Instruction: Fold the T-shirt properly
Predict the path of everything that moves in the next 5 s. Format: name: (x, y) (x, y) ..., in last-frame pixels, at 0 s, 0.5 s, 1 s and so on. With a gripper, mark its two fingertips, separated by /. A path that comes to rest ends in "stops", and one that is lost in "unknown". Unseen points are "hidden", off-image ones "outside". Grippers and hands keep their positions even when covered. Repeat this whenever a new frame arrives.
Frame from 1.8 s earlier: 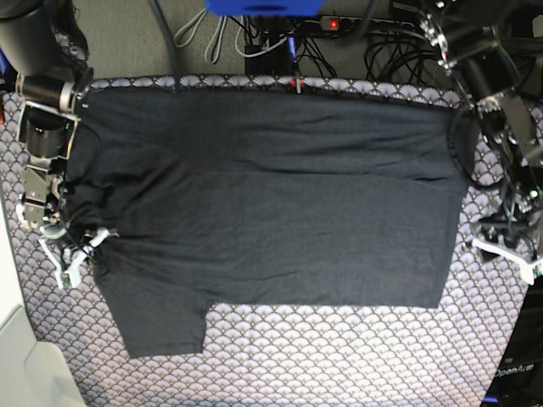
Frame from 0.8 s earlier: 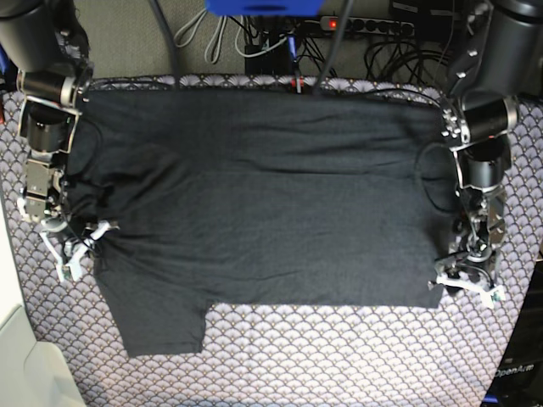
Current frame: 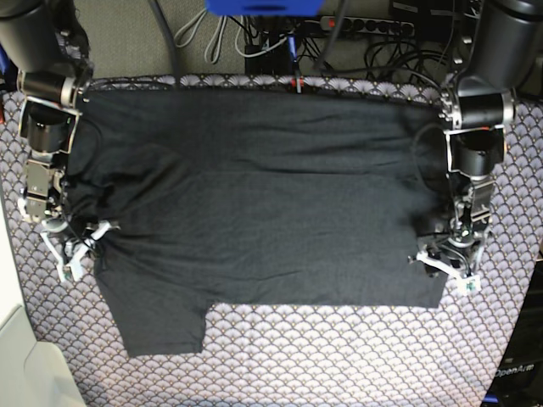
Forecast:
dark grey T-shirt: (259, 205) (259, 205) (257, 204) (256, 199) (254, 193) (253, 188) (252, 184) (251, 175) (252, 168) (252, 165) (251, 162)
robot's left gripper: (454, 265)/(434, 272) (451, 263)/(448, 264) (444, 265)/(443, 266) (443, 265)/(441, 265) (457, 253)/(456, 254) (463, 255)/(461, 255) (462, 252)/(461, 252) (463, 245)/(461, 245) (488, 233)/(487, 233) (489, 232)/(488, 233) (488, 224)/(486, 225)
robot's right gripper: (101, 251)/(100, 252) (102, 251)/(100, 252) (98, 258)/(96, 259) (85, 245)/(83, 245) (80, 233)/(78, 234) (75, 222)/(73, 222) (70, 217)/(68, 218) (50, 204)/(48, 205) (60, 192)/(58, 193) (62, 208)/(60, 209) (66, 182)/(64, 183)

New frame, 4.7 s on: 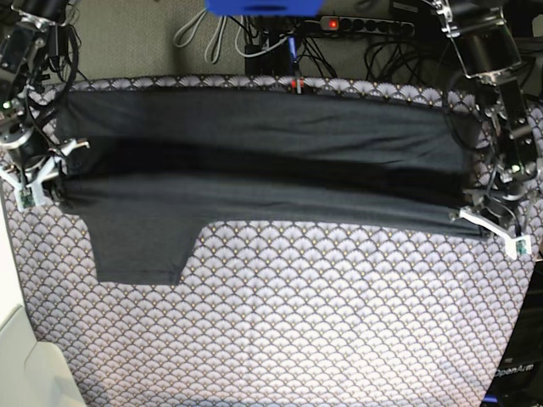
dark grey T-shirt: (252, 165) (251, 161) (249, 158) (249, 148) (249, 148) (249, 148) (249, 147) (249, 146) (249, 145) (250, 143) (250, 140)
robot's left gripper: (490, 234)/(488, 235) (487, 218)/(485, 218) (485, 203)/(484, 204) (486, 201)/(484, 201) (485, 199)/(484, 200) (482, 179)/(480, 179) (481, 173)/(479, 174) (481, 169)/(479, 169) (483, 170)/(481, 170) (486, 171)/(485, 171) (483, 160)/(482, 160)
robot's right gripper: (63, 196)/(61, 197) (67, 175)/(65, 176) (69, 162)/(67, 162) (57, 151)/(55, 151) (58, 143)/(56, 143) (61, 142)/(59, 142) (63, 132)/(61, 133) (63, 129)/(61, 130) (63, 124)/(61, 124) (63, 124)/(61, 125) (64, 113)/(62, 114)

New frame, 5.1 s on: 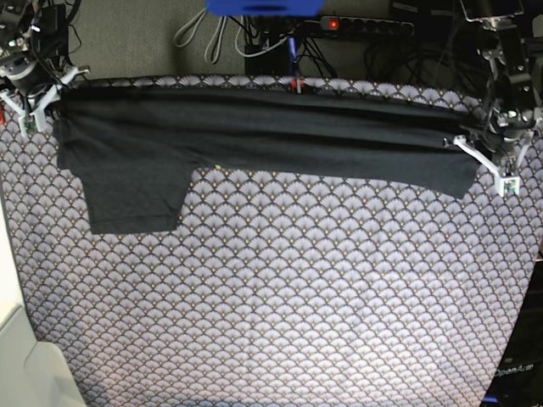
dark grey T-shirt: (249, 140) (249, 140) (249, 140) (249, 140) (249, 140) (249, 140) (249, 140) (249, 140) (250, 139) (258, 136) (263, 135)
robot's left gripper: (483, 159)/(482, 160) (491, 158)/(475, 161) (489, 150)/(473, 152) (489, 146)/(473, 149) (487, 142)/(471, 144) (486, 142)/(470, 144) (486, 134)/(470, 136) stops
robot's right gripper: (64, 114)/(62, 114) (70, 112)/(54, 117) (38, 128)/(20, 131) (42, 193)/(24, 196) (82, 214)/(66, 217) (92, 229)/(77, 232) (105, 224)/(90, 226) (99, 223)/(97, 223) (89, 216)/(88, 217) (58, 192)/(57, 193) (50, 158)/(48, 158)

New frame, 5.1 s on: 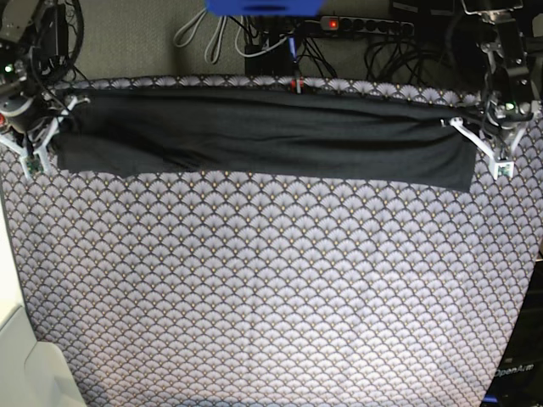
robot's left gripper: (485, 134)/(469, 136) (486, 134)/(470, 136) (486, 134)/(470, 136) (486, 134)/(470, 136) (488, 134)/(472, 134) (504, 128)/(489, 129) (503, 131)/(487, 132) (522, 151)/(500, 152) (499, 160)/(478, 162) (486, 163)/(464, 163) (479, 162)/(457, 162)
robot's right gripper: (55, 146)/(54, 147) (54, 126)/(53, 127) (61, 118)/(59, 119) (65, 111)/(64, 112) (75, 107)/(54, 113) (85, 110)/(62, 117) (91, 117)/(69, 123) (91, 117)/(69, 123) (92, 117)/(69, 123) (98, 118)/(76, 125) (97, 119)/(75, 126)

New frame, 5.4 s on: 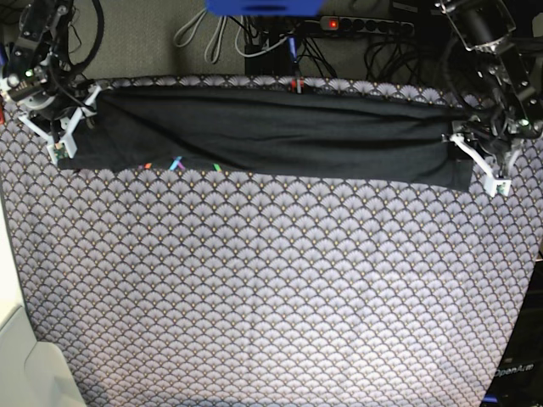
dark grey T-shirt: (265, 134) (265, 134) (264, 134) (258, 136) (234, 134) (216, 132) (210, 132) (207, 132) stops
robot's left gripper: (474, 153)/(453, 154) (473, 152)/(452, 153) (461, 153)/(458, 153) (458, 175)/(455, 175) (373, 167)/(369, 166) (306, 160)/(302, 158) (281, 155)/(278, 153) (250, 154)/(247, 151) (244, 154)/(234, 146) (265, 170)/(248, 159) (342, 160)/(342, 160)
robot's right gripper: (95, 119)/(73, 127) (95, 120)/(73, 127) (94, 120)/(72, 127) (94, 120)/(72, 127) (91, 121)/(69, 129) (91, 121)/(69, 129) (90, 125)/(68, 133) (87, 125)/(65, 133) (87, 125)/(65, 133) (86, 125)/(64, 133) (52, 138)/(30, 143)

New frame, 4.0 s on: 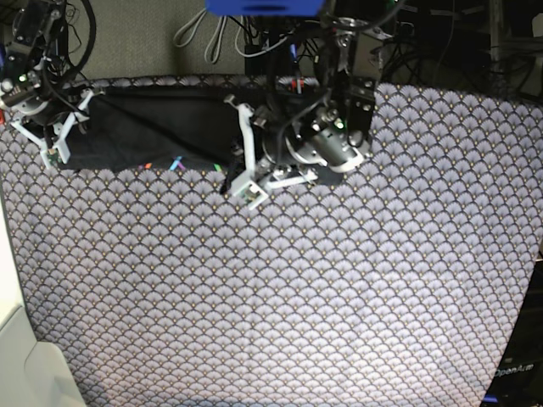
robot's left gripper: (244, 154)/(234, 146) (265, 170)/(248, 159) (342, 160)/(342, 160) (342, 154)/(342, 154) stops
robot's right gripper: (87, 125)/(65, 133) (86, 125)/(64, 133) (52, 138)/(30, 143) (64, 136)/(39, 141) (69, 126)/(42, 129) (71, 139)/(44, 142) (73, 140)/(47, 142) (82, 136)/(57, 138) (74, 138)/(49, 140) (72, 136)/(48, 137) (73, 144)/(51, 141)

